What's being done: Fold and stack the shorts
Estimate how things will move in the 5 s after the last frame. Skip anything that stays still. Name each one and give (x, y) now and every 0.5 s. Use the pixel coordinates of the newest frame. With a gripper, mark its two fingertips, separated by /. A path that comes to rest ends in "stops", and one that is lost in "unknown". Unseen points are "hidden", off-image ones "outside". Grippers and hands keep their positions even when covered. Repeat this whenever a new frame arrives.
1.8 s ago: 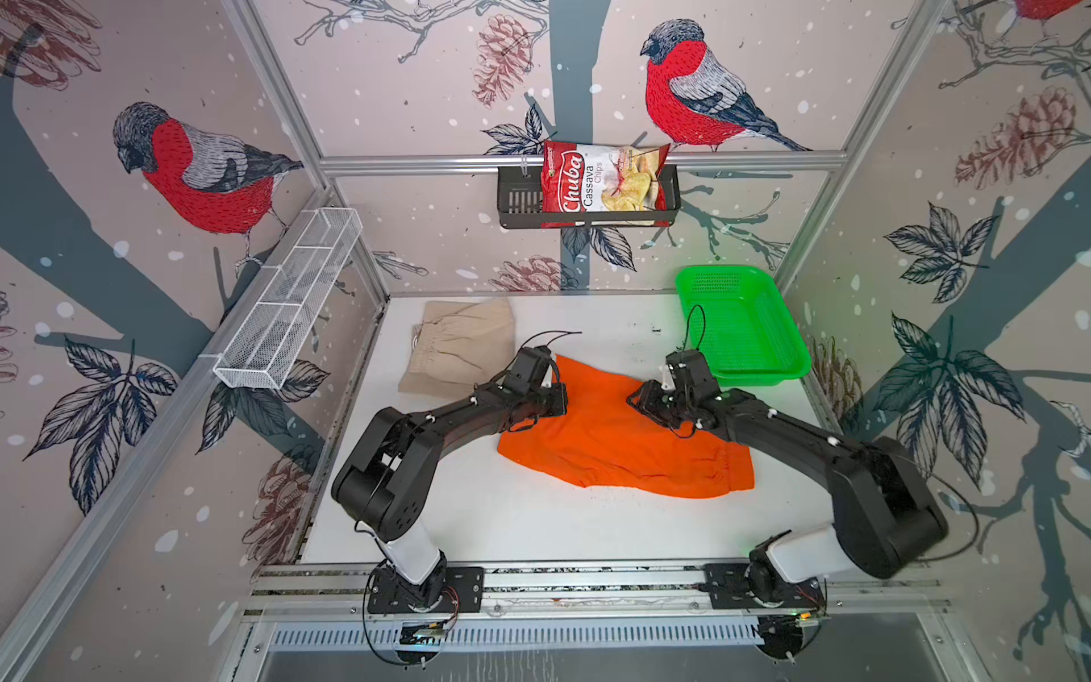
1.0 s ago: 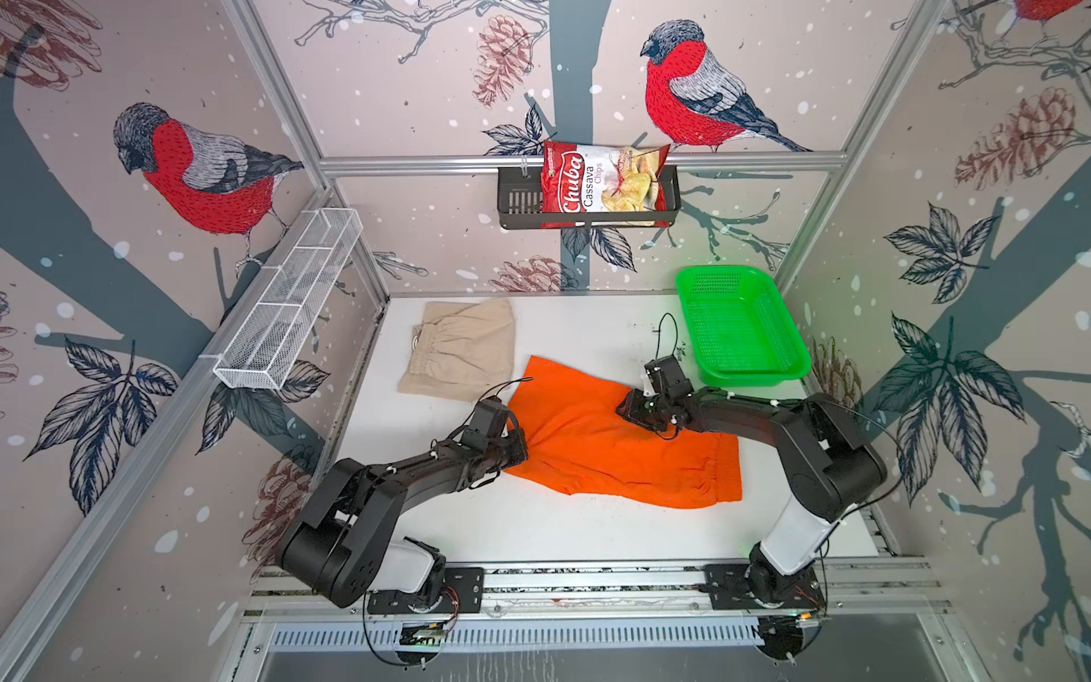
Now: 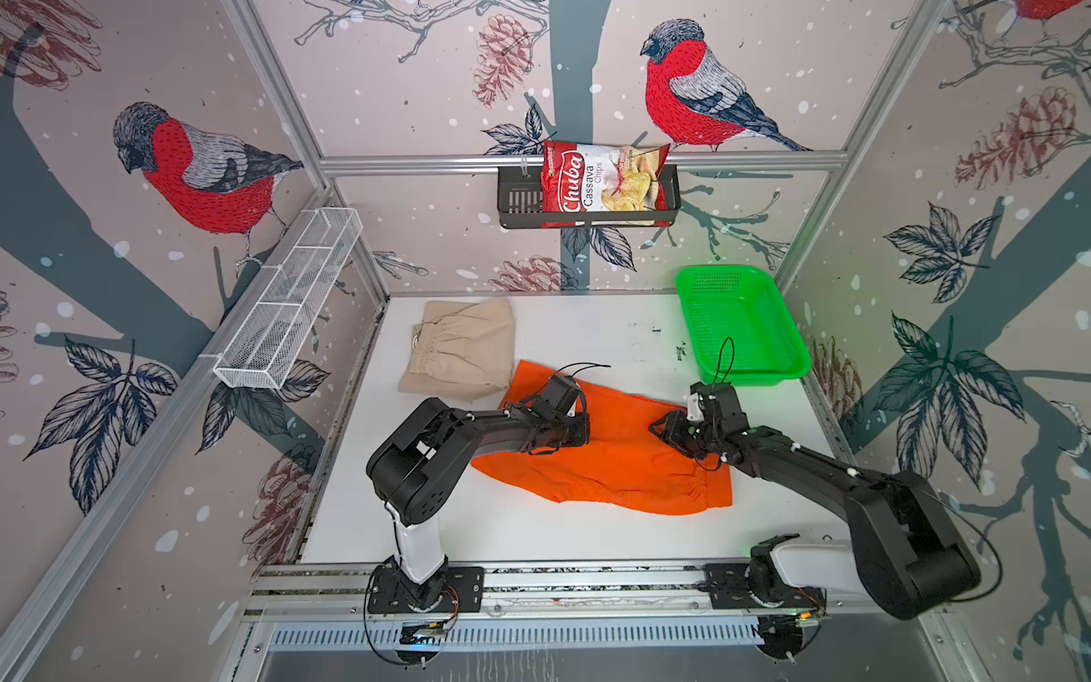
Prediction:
orange shorts: (602, 443) (602, 443) (602, 443) (602, 443) (602, 443) (598, 441) (593, 438) (597, 438) (622, 433) (633, 426) (611, 422)
robot's left gripper: (586, 434)/(589, 434) (563, 433)/(565, 433) (569, 409)/(586, 411) (667, 422)/(684, 442) (718, 484)/(724, 518) (704, 484)/(706, 492) (696, 466)/(698, 470) (692, 449)/(706, 477) (598, 399)/(621, 410) (543, 422)/(561, 420) (548, 431)/(557, 429)
robot's right gripper: (650, 428)/(663, 436) (679, 443)/(690, 454) (708, 405)/(719, 418) (757, 418)/(763, 436) (762, 429)/(766, 448) (751, 431)/(756, 453) (716, 438)/(719, 466) (705, 447)/(706, 462) (722, 423)/(723, 426) (717, 384)/(720, 386) (647, 368)/(650, 369)

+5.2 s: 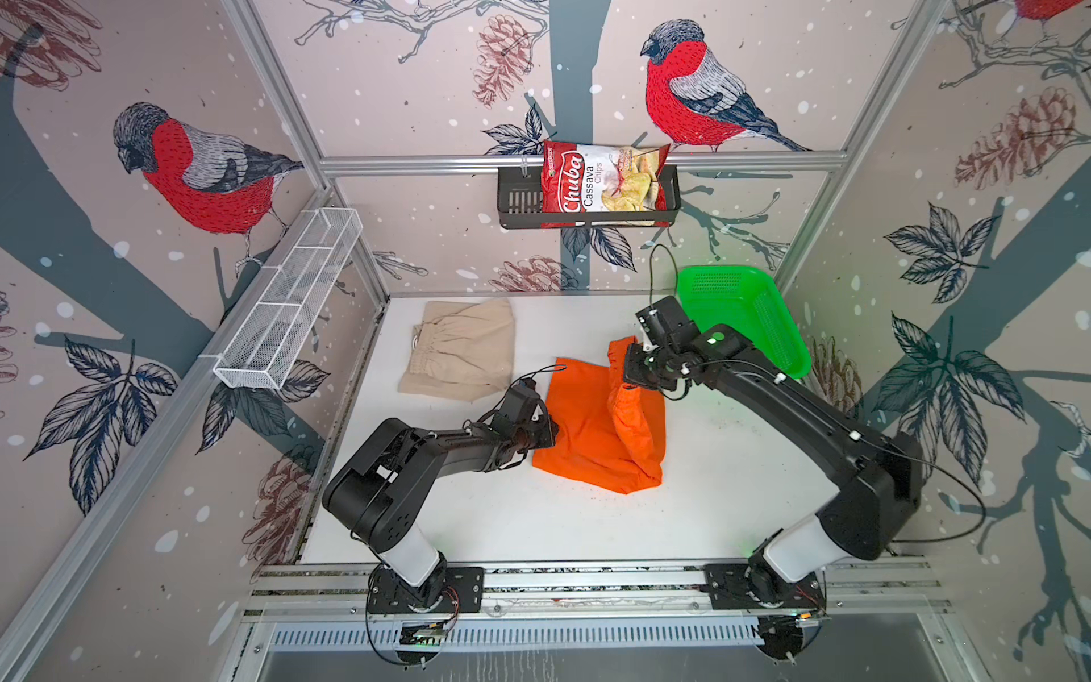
orange shorts: (603, 421) (600, 428) (598, 428) (596, 428) (593, 427) (592, 417) (561, 381) (530, 344) (506, 329) (491, 324) (475, 331)
robot's left gripper: (549, 430)/(558, 429) (534, 428)/(551, 424) (522, 420)/(544, 408) (535, 427)/(556, 415) (550, 423)/(568, 415) (566, 413)/(569, 412) (555, 351)/(558, 352) (520, 318)/(524, 320) (497, 299)/(501, 300) (479, 294)/(483, 295) (453, 303)/(457, 305)
robot's right gripper: (624, 374)/(627, 375) (543, 393)/(565, 397) (583, 395)/(595, 400) (567, 419)/(571, 420) (566, 425)/(569, 426) (574, 418)/(582, 421) (625, 412)/(635, 417) (631, 418)/(641, 423) stops

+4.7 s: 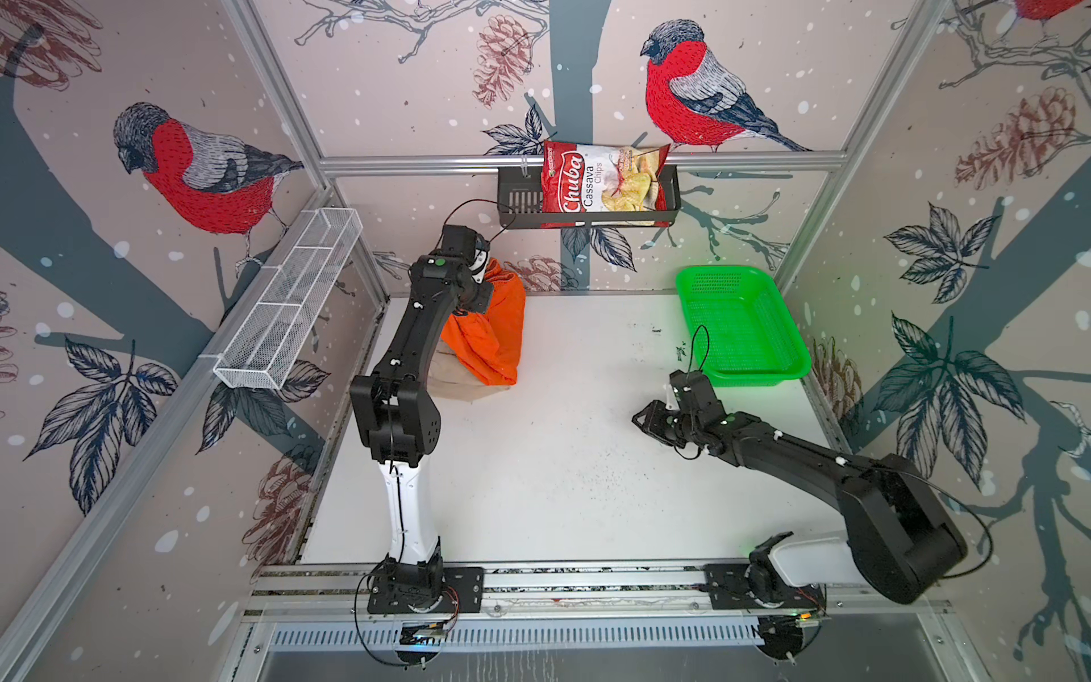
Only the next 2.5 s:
orange shorts: (482, 326) (471, 335) (463, 341) stops
robot's left gripper: (471, 298)/(476, 299) (443, 314)/(447, 315) (401, 309)/(441, 312) (413, 349)/(458, 349) (422, 400)/(463, 394) (406, 393)/(448, 382)
robot's right gripper: (633, 419)/(643, 424) (633, 418)/(643, 424) (640, 401)/(655, 409) (724, 360)/(761, 380) (743, 401)/(785, 416) (735, 383)/(776, 393)

